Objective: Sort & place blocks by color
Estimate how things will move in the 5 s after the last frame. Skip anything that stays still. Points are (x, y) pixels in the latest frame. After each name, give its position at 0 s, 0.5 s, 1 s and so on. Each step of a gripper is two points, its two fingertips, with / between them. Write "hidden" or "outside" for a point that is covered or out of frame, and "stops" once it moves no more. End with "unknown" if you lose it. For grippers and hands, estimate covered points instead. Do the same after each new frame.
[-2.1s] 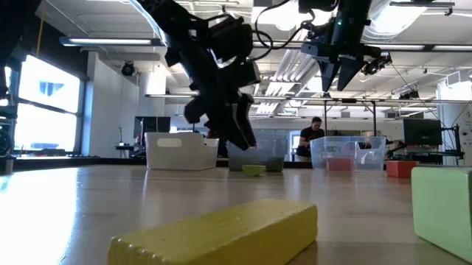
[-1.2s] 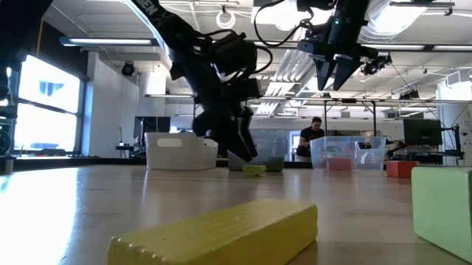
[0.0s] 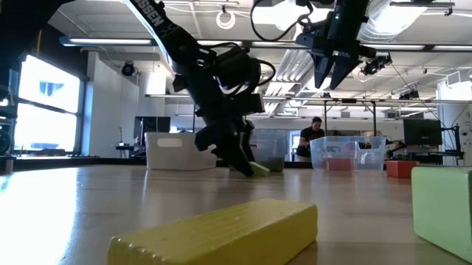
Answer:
small green half-round block: (258, 170) (257, 170) (256, 158) (257, 130) (249, 115) (248, 112) (249, 120) hidden hidden hidden hidden
robot's left gripper: (254, 174)/(249, 180) (254, 174)/(252, 177) (253, 169)/(252, 171) (257, 131)/(257, 132) (249, 110)/(251, 111) (245, 113)/(247, 112) (246, 127)/(249, 127) (244, 128)/(250, 127) (243, 120)/(249, 119) (225, 90)/(229, 88) (212, 95)/(214, 92)
robot's right gripper: (318, 88)/(331, 89) (318, 88)/(330, 88) (317, 83)/(329, 85) (320, 72)/(333, 76) (323, 62)/(337, 69) (322, 58)/(337, 65) (321, 58)/(336, 65) (322, 58)/(336, 65) (337, 65)/(354, 71) (368, 74)/(386, 75) (391, 92)/(408, 88)

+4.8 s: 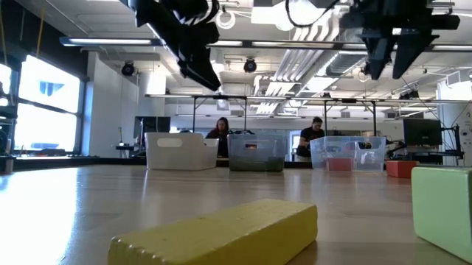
thick red block: (402, 169) (402, 169) (402, 169) (402, 169) (402, 169) (402, 169) (402, 169) (402, 169) (402, 169) (396, 167) (368, 152)
robot's left gripper: (217, 89)/(219, 86) (206, 95)/(207, 91) (203, 91)/(202, 85) (203, 91)/(202, 86) (202, 91)/(201, 86) (195, 92)/(191, 86) (194, 75)/(188, 67) stops
robot's right gripper: (377, 78)/(395, 77) (401, 103)/(417, 97) (423, 113)/(439, 105) (415, 116)/(433, 112) (385, 117)/(403, 117) (388, 124)/(408, 125) (403, 156)/(424, 156) (391, 157)/(412, 158) (399, 173)/(418, 171) (403, 173)/(412, 171) (364, 154)/(372, 155)

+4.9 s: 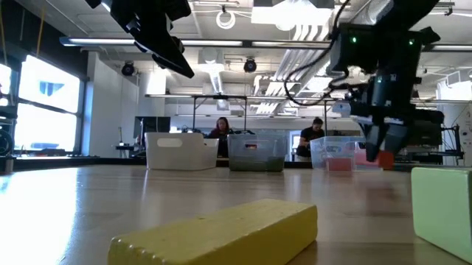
thick red block: (374, 158) (345, 129) (332, 112) (343, 130) (348, 144) (349, 150) stops
robot's left gripper: (193, 76)/(187, 68) (193, 76)/(188, 68) (191, 77)/(187, 69) (191, 78)/(186, 69) (183, 83)/(178, 75) (183, 83)/(178, 75) (183, 84)/(177, 76) (180, 86)/(175, 78) (158, 90)/(149, 79) (151, 82)/(137, 68) (159, 76)/(146, 61)
robot's right gripper: (375, 163)/(384, 163) (331, 124)/(338, 125) (330, 116)/(337, 115) (342, 129)/(349, 128) (348, 150)/(354, 149) (344, 151)/(359, 147) (333, 130)/(348, 129) (310, 113)/(325, 116) (294, 87)/(306, 96) (291, 31)/(299, 54) outside

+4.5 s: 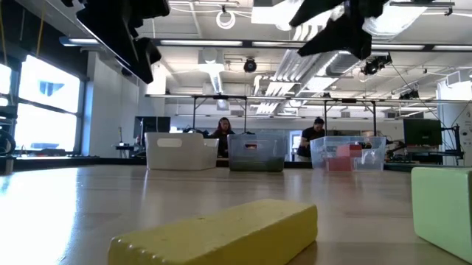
light green rectangular block: (451, 211) (451, 211) (451, 211) (451, 211) (451, 211) (451, 211) (451, 211) (451, 211) (450, 211) (448, 207) (440, 201)
robot's left gripper: (151, 82)/(137, 68) (159, 76)/(146, 61) (156, 78)/(144, 63) (157, 80)/(148, 64) (160, 83)/(155, 68) (161, 83)/(161, 68) stops
robot's right gripper: (291, 31)/(299, 54) outside outside outside outside outside outside/(392, 93) outside/(431, 165) outside/(437, 210) outside/(468, 216) outside/(456, 206)

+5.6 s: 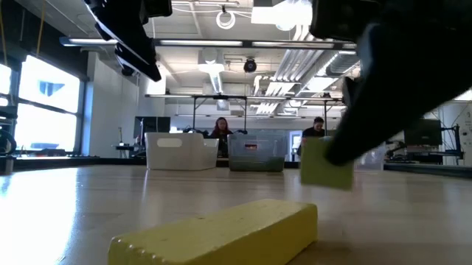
light green rectangular block: (327, 163) (285, 123) (264, 96) (269, 106) (271, 117) (271, 126) hidden hidden hidden hidden hidden
robot's left gripper: (160, 80)/(155, 67) (146, 85)/(137, 76) (124, 89)/(110, 81) (92, 84)/(70, 67) (38, 75)/outside outside outside outside outside outside outside
robot's right gripper: (336, 167)/(332, 170) (288, 124)/(290, 126) (263, 97)/(267, 96) (267, 106)/(271, 104) (264, 113)/(270, 113) (263, 129)/(269, 130) (262, 129)/(270, 132) (248, 107)/(261, 112) (236, 87)/(249, 93) (234, 84)/(246, 91) (226, 71)/(239, 80)

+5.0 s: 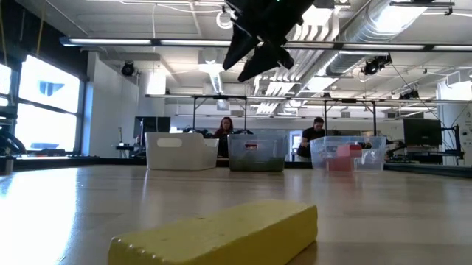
long flat red block: hidden hidden hidden (22, 166) (91, 149) (185, 108) (243, 60) (259, 36) (264, 34) (278, 49) (297, 66)
robot's left gripper: outside outside outside (28, 177)/outside (96, 161)/(76, 170) (181, 127)/(172, 132) (237, 80)/(235, 84) (253, 46)/(255, 49) (250, 44)/(252, 49) (248, 43)/(252, 50) (245, 46)/(251, 54)
robot's right gripper: (226, 71)/(239, 80) (223, 44)/(236, 62) (226, 14)/(240, 42) outside/(246, 30) outside/(253, 23) outside/(259, 27) (251, 9)/(270, 40) (250, 21)/(270, 47) (259, 35)/(263, 40) (275, 49)/(276, 51) (310, 77)/(312, 78)

